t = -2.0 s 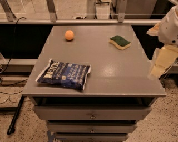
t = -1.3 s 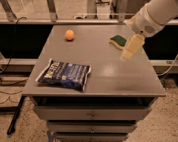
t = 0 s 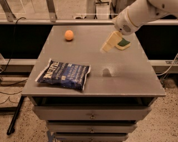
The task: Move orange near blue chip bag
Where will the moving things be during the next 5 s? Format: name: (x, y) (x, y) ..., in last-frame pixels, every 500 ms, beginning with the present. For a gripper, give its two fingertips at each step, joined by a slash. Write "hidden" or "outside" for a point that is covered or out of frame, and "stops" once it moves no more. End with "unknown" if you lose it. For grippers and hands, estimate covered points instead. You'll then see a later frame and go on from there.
orange: (70, 35) (70, 35) (70, 35) (70, 35) (70, 35) (70, 35) (70, 35) (70, 34) (71, 33) (73, 32) (77, 35)
robot gripper: (102, 52)/(113, 20) (89, 47)/(104, 22) (80, 43)/(96, 23) (72, 41)/(88, 24) (67, 41)/(83, 25) (64, 41)/(79, 26) (63, 40)/(75, 28) (64, 38)/(70, 30) (66, 36)/(70, 30) (68, 35)/(71, 29) (72, 39)/(75, 32)

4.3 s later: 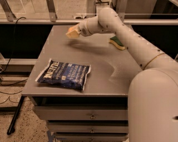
orange: (72, 32) (76, 34) (79, 39) (81, 45) (82, 50) (86, 53) (91, 56) (92, 57) (93, 56) (93, 59) (93, 59)
robot gripper: (67, 35)/(71, 29) (70, 38)/(74, 31) (74, 44)/(77, 36) (77, 51)/(78, 41) (78, 56)/(78, 46) (83, 60)/(82, 50) (88, 63)/(85, 53) (90, 63)/(86, 54) (91, 63)/(87, 54) (95, 68)/(87, 48) (103, 66)/(96, 42)

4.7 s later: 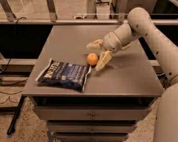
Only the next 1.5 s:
robot gripper: (97, 69)/(87, 47) (105, 64)/(100, 40) (114, 59)/(114, 34) (120, 56)/(123, 29)

